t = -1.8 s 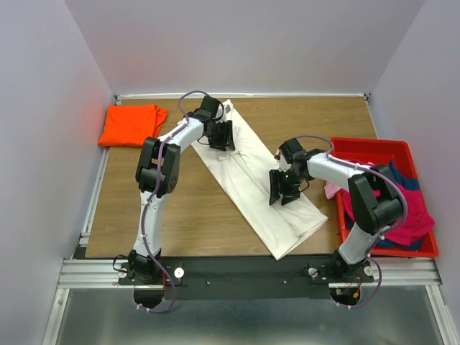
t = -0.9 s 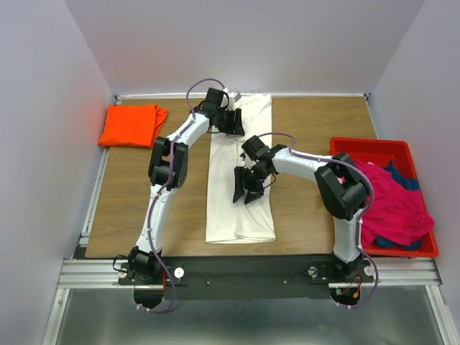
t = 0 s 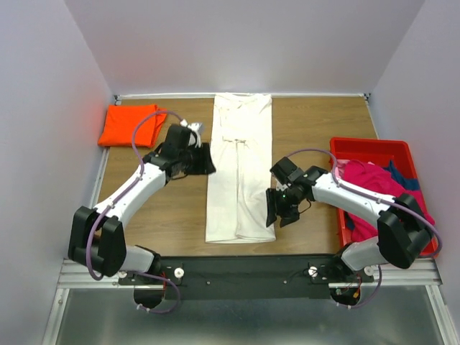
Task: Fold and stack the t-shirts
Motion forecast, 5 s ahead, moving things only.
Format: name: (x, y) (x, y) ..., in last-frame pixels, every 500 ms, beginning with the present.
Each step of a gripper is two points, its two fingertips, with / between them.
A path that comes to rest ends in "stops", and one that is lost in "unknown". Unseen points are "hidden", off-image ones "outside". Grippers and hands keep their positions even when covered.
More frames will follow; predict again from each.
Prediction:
white t-shirt: (240, 170) (240, 170) (240, 170) (240, 170) (240, 170) (240, 170) (240, 170) (241, 167) (241, 160) (241, 152) (241, 146)
robot's left gripper: (204, 170)/(216, 170) (193, 204)/(205, 204) (191, 220)/(203, 220) (197, 229)/(210, 229) (199, 236)/(212, 237) (201, 238)/(211, 238) (210, 240)/(210, 240) (210, 233)/(210, 233) (213, 205)/(213, 205) (211, 187)/(211, 187) (212, 169)/(212, 169)
robot's right gripper: (267, 225)/(279, 226) (269, 234)/(278, 235) (271, 237)/(273, 237) (270, 239)/(274, 239) (271, 240)/(275, 240) (270, 240)/(276, 241) (272, 241)/(274, 241) (271, 239)/(271, 239) (266, 210)/(266, 210) (268, 187)/(268, 187) (272, 167)/(272, 167)

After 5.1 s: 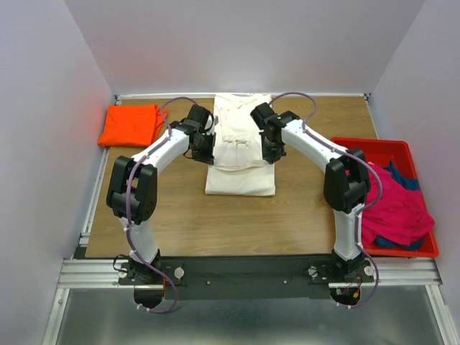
robot's left gripper: (213, 163)/(213, 163) (213, 142)/(213, 142) (208, 136)/(218, 135) (204, 142)/(215, 141) (206, 162)/(217, 161) (207, 165)/(218, 165) (206, 168)/(217, 168) (204, 174)/(214, 175) (205, 177)/(215, 177) stops
robot's right gripper: (272, 163)/(272, 163) (271, 144)/(271, 144) (270, 142)/(282, 141) (272, 145)/(286, 144) (269, 147)/(283, 147) (267, 147)/(281, 147) (266, 134)/(280, 135) (266, 138)/(281, 139) (271, 168)/(284, 170) (272, 180)/(282, 183) (273, 182)/(276, 182)

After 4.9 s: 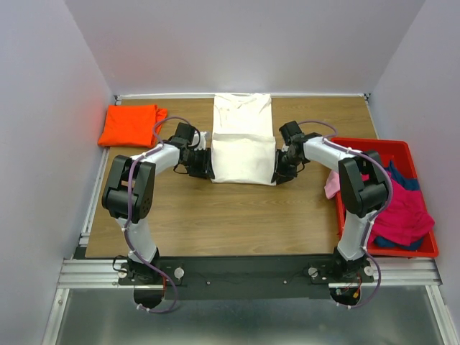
white t-shirt: (243, 139) (243, 139) (243, 139) (241, 143) (240, 155) (236, 169) (236, 162) (239, 157) (241, 149) (240, 146) (238, 145)
robot's left gripper: (208, 178)/(215, 177) (209, 178)/(214, 178) (214, 178)/(214, 178) (211, 183)/(211, 183) (207, 193)/(207, 193) (202, 200)/(202, 200) (204, 187)/(204, 187) (211, 163)/(211, 163) (214, 143)/(214, 143) (209, 137)/(209, 137) (206, 136)/(206, 136)
robot's right gripper: (273, 181)/(277, 182) (273, 182)/(274, 183) (273, 183)/(273, 183) (275, 184)/(275, 184) (276, 195)/(276, 195) (275, 206)/(275, 206) (278, 176)/(278, 176) (272, 149)/(272, 149) (276, 123)/(276, 123) (271, 115)/(271, 115) (266, 114)/(266, 114)

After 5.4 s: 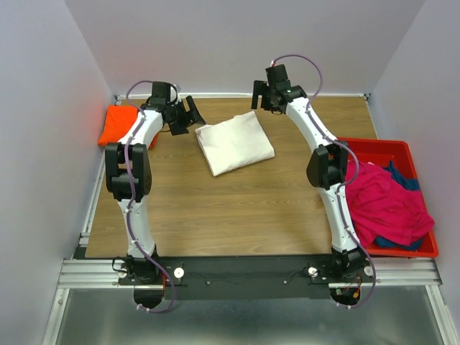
white t-shirt: (235, 143) (235, 143) (235, 143) (235, 143) (235, 143) (235, 143) (236, 143) (238, 144) (228, 142) (202, 128) (178, 124)
robot's left gripper: (189, 131)/(205, 123) (191, 146)/(207, 139) (196, 157)/(210, 153) (200, 158)/(213, 155) (201, 156)/(213, 151) (204, 152)/(217, 147) (215, 152)/(228, 147) (225, 151)/(226, 151) (213, 144)/(214, 144) (185, 120)/(186, 120) (166, 119)/(167, 120)
robot's right gripper: (253, 107)/(272, 109) (247, 120)/(263, 120) (238, 135)/(253, 136) (240, 147)/(255, 149) (241, 147)/(256, 149) (241, 147)/(256, 149) (242, 148)/(257, 150) (242, 149)/(257, 151) (244, 155)/(259, 156) (250, 164)/(266, 164) (253, 169)/(269, 170)

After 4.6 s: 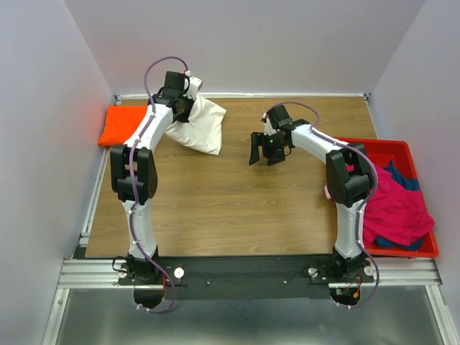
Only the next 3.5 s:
white t-shirt: (197, 125) (174, 124) (149, 118) (142, 112) (134, 111) (137, 121) (134, 127) (134, 127)
robot's left gripper: (183, 118)/(184, 118) (162, 118)/(163, 119) (139, 113)/(140, 113) (134, 105)/(135, 105) (126, 105)/(127, 105) (107, 104)/(126, 106) (98, 108)/(122, 108) (150, 107)/(175, 107)
robot's right gripper: (250, 164)/(267, 164) (253, 169)/(269, 170) (254, 172)/(271, 172) (255, 171)/(271, 172) (255, 172)/(271, 172) (255, 172)/(271, 172) (256, 170)/(272, 171) (263, 158)/(280, 158)

